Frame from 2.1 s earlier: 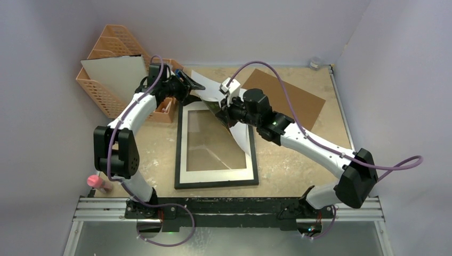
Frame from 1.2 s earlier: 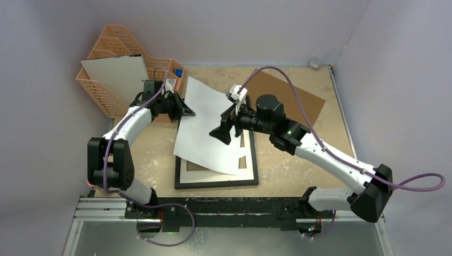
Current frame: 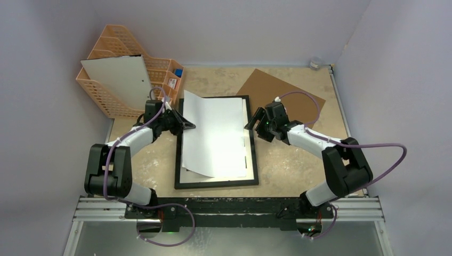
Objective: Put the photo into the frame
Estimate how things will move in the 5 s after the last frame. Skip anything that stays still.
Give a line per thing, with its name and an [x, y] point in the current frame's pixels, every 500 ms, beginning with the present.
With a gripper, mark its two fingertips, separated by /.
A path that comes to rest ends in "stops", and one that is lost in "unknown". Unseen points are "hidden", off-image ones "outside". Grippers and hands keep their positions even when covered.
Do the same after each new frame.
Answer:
white photo sheet: [214, 136] [215, 136] [216, 135] [216, 133] [216, 127] [217, 119] [220, 117] [224, 124] [221, 134] [217, 138] [217, 139]
robot's left gripper: [194, 126]/[195, 126] [197, 127]/[198, 127] [200, 124]/[201, 124] [201, 123]/[202, 122] [201, 112]/[202, 112] [208, 102]/[208, 101] [214, 103]/[214, 102] [215, 109]/[215, 108] [204, 126]/[204, 126] [198, 130]/[198, 130] [195, 132]/[196, 132]
robot's right gripper: [246, 127]/[258, 135] [242, 131]/[255, 139] [241, 130]/[253, 138] [241, 131]/[253, 138] [245, 131]/[257, 138] [254, 124]/[266, 133] [258, 127]/[270, 136] stops

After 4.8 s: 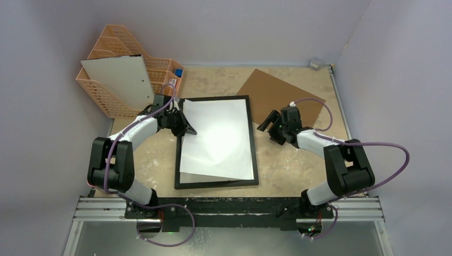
robot's left gripper: [195, 133]/[196, 132] [195, 130]/[196, 130] [198, 131]/[199, 130] [195, 134]/[201, 130] [185, 135]/[197, 127] [174, 128]/[189, 122] [196, 103]/[210, 99] [227, 85]/[239, 82] [232, 86]/[243, 83] [246, 88]/[253, 86] [262, 95]/[269, 93]
robot's right gripper: [259, 128]/[270, 137] [257, 127]/[269, 136] [257, 126]/[268, 135] [257, 126]/[268, 135] [256, 126]/[267, 135] [260, 119]/[273, 127] [281, 86]/[294, 96] [309, 114]/[319, 129] [307, 120]/[315, 134] [302, 122]/[310, 135] [295, 137]/[304, 151]

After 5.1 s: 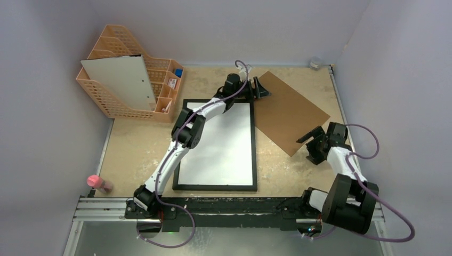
white photo sheet: [216, 144] [216, 144] [216, 144] [216, 144] [216, 144] [216, 144] [214, 144] [211, 142] [209, 143] [207, 144] [206, 145]
black picture frame: [216, 144] [216, 144] [216, 144] [216, 144] [216, 144] [216, 144] [214, 144] [211, 143] [209, 144] [207, 145] [206, 146]
brown backing board: [280, 112] [280, 112] [280, 112] [280, 113] [280, 114] [280, 116] [285, 122] [287, 123] [286, 122] stops
robot's left gripper: [262, 95]/[270, 94] [258, 91]/[268, 89] [268, 114]/[282, 112] [262, 129]/[277, 127] [261, 130]/[276, 128] [260, 134]/[275, 131] [259, 134]/[274, 133] [257, 123]/[271, 122] [255, 118]/[270, 118] [250, 122]/[265, 123] [252, 125]/[266, 126]
robot's right gripper: [298, 141]/[307, 155] [311, 109]/[321, 121] [305, 90]/[317, 100] [301, 97]/[315, 102] [301, 102]/[315, 107] [302, 106]/[316, 112] [308, 117]/[321, 125] [306, 131]/[318, 141] [303, 135]/[316, 146] [301, 136]/[314, 149] [300, 133]/[312, 144]

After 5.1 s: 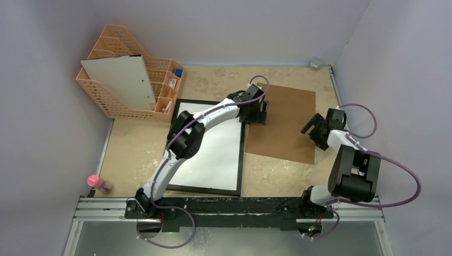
brown backing board: [282, 122] [283, 122] [283, 122] [284, 118] [263, 121] [258, 121] [256, 120] [256, 115] [257, 108] [258, 89] [258, 66]
robot's left gripper: [252, 125]/[266, 126] [254, 125]/[267, 126] [255, 125]/[267, 125] [258, 115]/[270, 115] [233, 124]/[248, 123] [215, 130]/[231, 128] [225, 137]/[237, 133] [228, 132]/[234, 128] [239, 118]/[240, 118] [237, 100]/[238, 99] [225, 82]/[226, 81]
robot's right gripper: [300, 132]/[312, 143] [302, 130]/[314, 141] [302, 130]/[314, 141] [301, 132]/[313, 142] [283, 131]/[294, 139] [280, 132]/[291, 140] [278, 132]/[288, 140] [278, 131]/[288, 139] [273, 134]/[281, 141] [272, 116]/[277, 125] [283, 88]/[282, 89]

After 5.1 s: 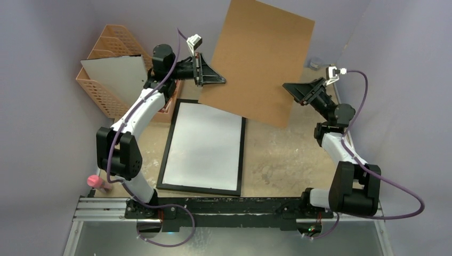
white photo sheet: [206, 145] [206, 145] [206, 145] [206, 145] [214, 144] [228, 143] [242, 142] stops
black picture frame: [206, 146] [206, 146] [206, 146] [206, 146] [214, 145] [228, 144] [242, 142] stops
brown backing board: [258, 61] [261, 59] [272, 70] [276, 79] [271, 93] [261, 111] [252, 129] [247, 135] [245, 133] [243, 136] [243, 137]
robot's left gripper: [225, 80]/[225, 80] [222, 80]/[222, 78] [178, 103]/[191, 96] [160, 144]/[176, 137] [174, 143]/[188, 136] [200, 139]/[211, 130] [201, 138]/[210, 132] stops
robot's right gripper: [284, 84]/[283, 85] [284, 74]/[284, 74] [292, 74]/[292, 74] [294, 83]/[294, 83] [293, 85]/[293, 85] [283, 101]/[283, 101] [271, 126]/[271, 126] [267, 131]/[267, 131] [266, 130]/[266, 130] [263, 135]/[263, 135] [263, 136]/[263, 136]

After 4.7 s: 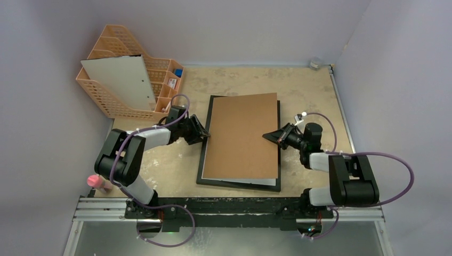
robot's right gripper: [263, 136]/[263, 136] [264, 136]/[264, 136] [262, 137]/[263, 137] [261, 132]/[267, 137] [261, 136]/[270, 143] [259, 139]/[270, 145] [253, 139]/[266, 146] [253, 137]/[269, 143] [261, 134]/[279, 141] [262, 130]/[280, 137] [264, 127]/[280, 136]

